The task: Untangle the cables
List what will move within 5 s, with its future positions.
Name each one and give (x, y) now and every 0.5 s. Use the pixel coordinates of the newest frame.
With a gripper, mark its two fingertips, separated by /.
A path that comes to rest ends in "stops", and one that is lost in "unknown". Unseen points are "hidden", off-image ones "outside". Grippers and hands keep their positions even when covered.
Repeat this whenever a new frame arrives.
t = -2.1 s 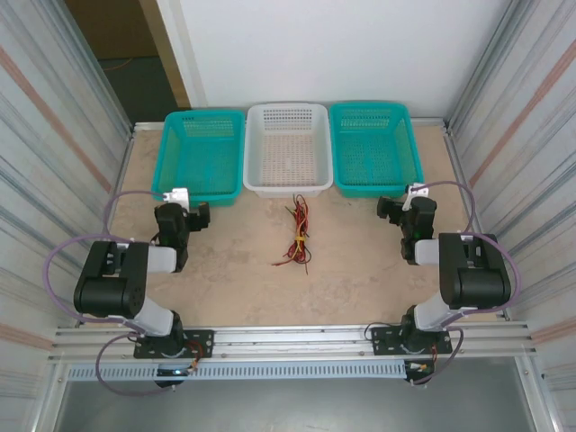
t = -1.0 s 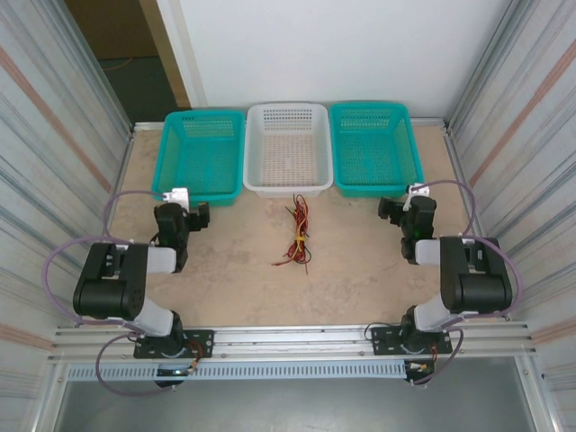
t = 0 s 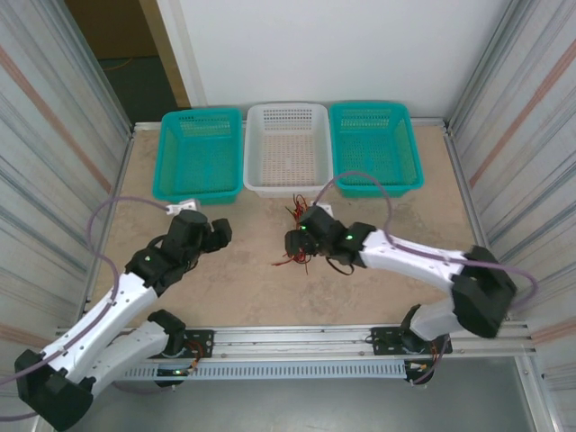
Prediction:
red and black cable bundle: (298, 235) (295, 234) (292, 233) (284, 238) (276, 242) (270, 244) (264, 239) (247, 232) stops
yellow cable: (300, 239) (297, 239) (293, 239) (285, 243) (276, 247) (270, 248) (265, 244) (253, 240) stops
yellow cable: (300, 231) (296, 230) (292, 229) (283, 233) (274, 236) (268, 237) (262, 232) (246, 224) (244, 224) stops
black cable: (301, 238) (298, 237) (295, 237) (287, 241) (279, 246) (274, 248) (268, 243) (252, 235) stops
red cable: (298, 230) (294, 229) (291, 229) (282, 233) (274, 238) (269, 240) (262, 235) (245, 228) stops
robot's left gripper: (196, 232)/(224, 225) (205, 215)/(229, 205) (231, 221)/(256, 215) (254, 228)/(273, 220) (263, 232)/(271, 227) (266, 231)/(275, 224) (268, 227)/(269, 225) (249, 221)/(251, 219) (246, 220)/(248, 218) (241, 215)/(243, 214) (241, 217)/(244, 215)
robot's right gripper: (294, 240)/(325, 238) (292, 238)/(304, 238) (293, 236)/(296, 235) (277, 242)/(278, 240) (274, 251)/(276, 249) (271, 248)/(273, 246) (268, 246)/(277, 238) (274, 229)/(296, 220) (264, 223)/(279, 221) (263, 225)/(273, 227) (262, 225)/(267, 226)

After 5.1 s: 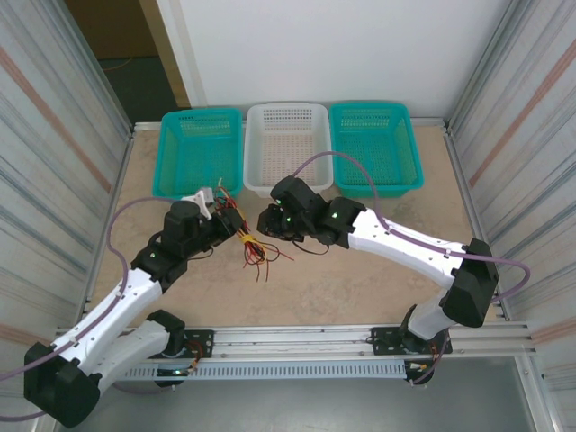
red and black cable bundle: (243, 232) (243, 232) (248, 225) (253, 219) (246, 198) (236, 187) (224, 188) (211, 189) (203, 199) (199, 231) (239, 254)
yellow cable: (249, 239) (249, 239) (255, 234) (261, 228) (256, 207) (250, 196) (243, 199) (235, 201) (287, 200) (399, 185) (431, 159)
yellow cable: (241, 223) (241, 223) (245, 217) (249, 212) (240, 191) (229, 179) (217, 180) (204, 181) (196, 195) (192, 228) (235, 250)
black cable: (248, 235) (248, 235) (253, 228) (258, 221) (251, 201) (242, 188) (229, 189) (217, 190) (209, 198) (205, 233) (244, 258)
red cable: (241, 228) (241, 228) (246, 221) (250, 215) (242, 195) (233, 184) (220, 185) (208, 186) (200, 196) (195, 229) (236, 251)
robot's left gripper: (241, 217)/(243, 215) (241, 217)/(244, 215) (242, 218)/(244, 216) (252, 206)/(253, 204) (240, 180)/(240, 178) (240, 178)/(243, 176) (254, 191)/(256, 191) (203, 173)/(206, 171) (192, 187)/(195, 185) (182, 222)/(184, 219) (237, 238)/(240, 237)
robot's right gripper: (261, 225)/(267, 226) (259, 225)/(267, 228) (261, 224)/(262, 225) (272, 213)/(273, 214) (263, 230)/(263, 230) (282, 205)/(283, 205) (308, 172)/(309, 172) (282, 241)/(282, 241) (390, 181)/(391, 181) (474, 144)/(474, 144) (499, 90)/(500, 90)

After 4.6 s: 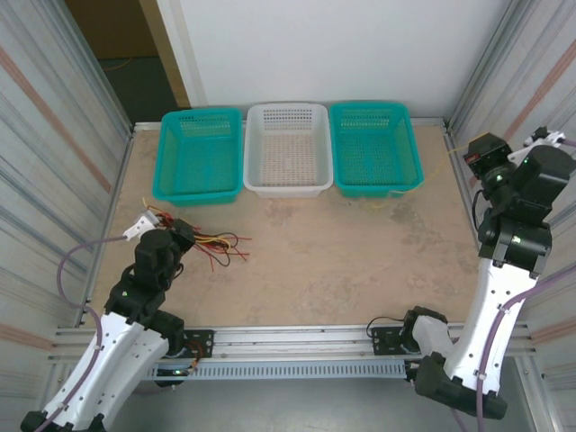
red and black cable bundle: (198, 239) (250, 258) (274, 255) (279, 250) (275, 249) stops
yellow cable: (423, 182) (433, 153) (408, 135) (392, 132) (394, 144) (399, 153) stops
yellow cable: (191, 235) (246, 254) (272, 256) (280, 256) (278, 257) (278, 257) (278, 257) (278, 258) (278, 259) (278, 260) (284, 244)
black cable: (204, 241) (254, 263) (276, 258) (283, 253) (280, 252) (280, 252) (280, 252) (280, 252) (280, 252) (280, 252) (282, 247)
red cable: (194, 237) (247, 254) (272, 249) (278, 244) stops
robot's left gripper: (183, 224)/(186, 222) (244, 241)/(247, 240) (267, 231)/(284, 227) (252, 239)/(278, 234) (208, 237)/(235, 225) (184, 227)/(208, 207) (184, 216)/(206, 198) (186, 205)/(207, 191) (210, 170)/(229, 158) (216, 204)/(235, 196) (233, 225)/(252, 218)
robot's right gripper: (480, 137)/(481, 138) (501, 85)/(501, 86) (475, 70)/(475, 71) (438, 74)/(438, 74) (416, 116)/(421, 126) (421, 137)/(435, 150) (348, 232)/(365, 235) (300, 247)/(317, 244) (284, 242)/(298, 240) (285, 262)/(289, 261) (290, 264)/(290, 264)

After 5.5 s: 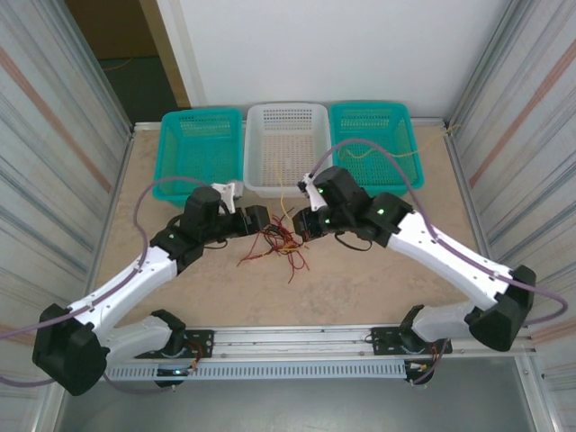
red and black cable bundle: (281, 241) (288, 239) (293, 238) (278, 240) (278, 247) stops
yellow cable: (291, 225) (301, 206) (315, 190) (343, 199) (341, 216) (306, 240) (304, 225) (311, 190) (370, 134) (392, 120) (393, 139)
black cable: (284, 240) (291, 237) (296, 234) (285, 242) (287, 249) (287, 249) (287, 249) (290, 249) stops
red cable: (281, 239) (288, 238) (293, 237) (275, 236) (275, 240) stops
robot's left gripper: (259, 218)/(272, 215) (292, 224)/(303, 229) (296, 218)/(297, 219) (219, 241)/(220, 241) (227, 242)/(228, 242) (233, 245)/(243, 237) (253, 237)/(262, 231) (265, 244)/(270, 241) (262, 255)/(267, 252) (258, 239)/(270, 235) (248, 239)/(261, 235)
robot's right gripper: (294, 225)/(295, 225) (310, 198)/(311, 198) (318, 191)/(318, 191) (378, 173)/(379, 173) (358, 167)/(369, 172) (317, 228)/(337, 240) (310, 228)/(310, 228) (312, 181)/(312, 181) (375, 121)/(376, 121) (396, 99)/(396, 99) (392, 122)/(393, 122)

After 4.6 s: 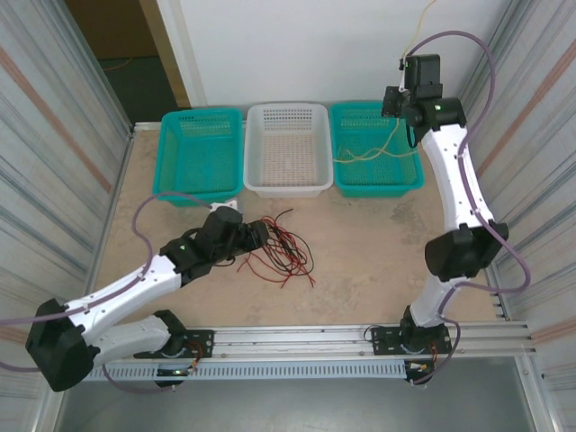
yellow cable: (397, 117) (391, 147) (400, 142) (402, 138) stops
black cable: (293, 249) (293, 249) (293, 249) (293, 249) (293, 249) (293, 249) (297, 244) (308, 230) (318, 215) (323, 206) (320, 206)
robot's left gripper: (254, 234)/(266, 231) (248, 240)/(262, 236) (245, 239)/(259, 235) (237, 238)/(258, 232) (226, 230)/(244, 221) (233, 245)/(246, 238) (241, 245)/(253, 240) (267, 211)/(282, 212) (300, 210)/(314, 219) (309, 211)/(319, 221) (311, 221)/(319, 229)
robot's right gripper: (397, 99)/(398, 99) (389, 133)/(390, 133) (404, 145)/(405, 145) (379, 142)/(400, 140) (352, 189)/(374, 187) (308, 252)/(320, 250) (301, 238)/(302, 237) (312, 198)/(313, 198) (325, 172)/(325, 172) (331, 167)/(331, 167) (328, 166)/(329, 166)

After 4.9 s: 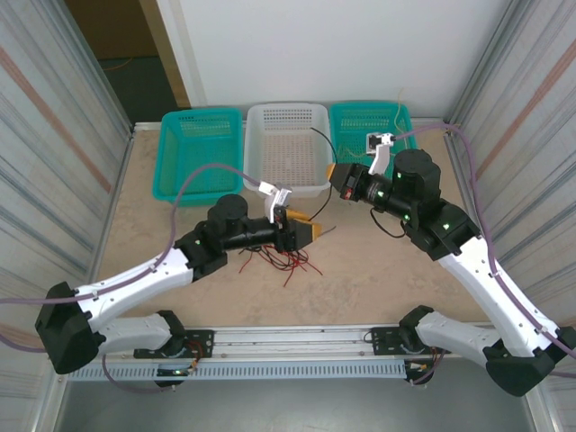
black cable: (320, 205) (317, 208) (312, 195) (306, 179) (301, 162) (296, 164) stops
red cable: (276, 239) (276, 239) (276, 239) (276, 239) (276, 239) (276, 239) (276, 239) (276, 239) (274, 224) (293, 192) (309, 168)
robot's left gripper: (311, 221)/(320, 229) (314, 224)/(318, 228) (306, 217)/(307, 218) (267, 138)/(269, 138) (271, 129)/(291, 126) (233, 180)/(251, 176) (224, 226)/(241, 220) (227, 226)/(242, 220) (248, 216)/(260, 215) (281, 203)/(292, 211) (293, 204)/(304, 215)
robot's right gripper: (329, 168)/(329, 168) (326, 165)/(326, 166) (342, 168)/(353, 176) (347, 192)/(358, 198) (338, 207)/(350, 212) (296, 248)/(309, 247) (275, 252)/(287, 249) (281, 257)/(282, 256) (274, 224)/(275, 224) (298, 170)/(299, 170) (306, 158)/(306, 158)

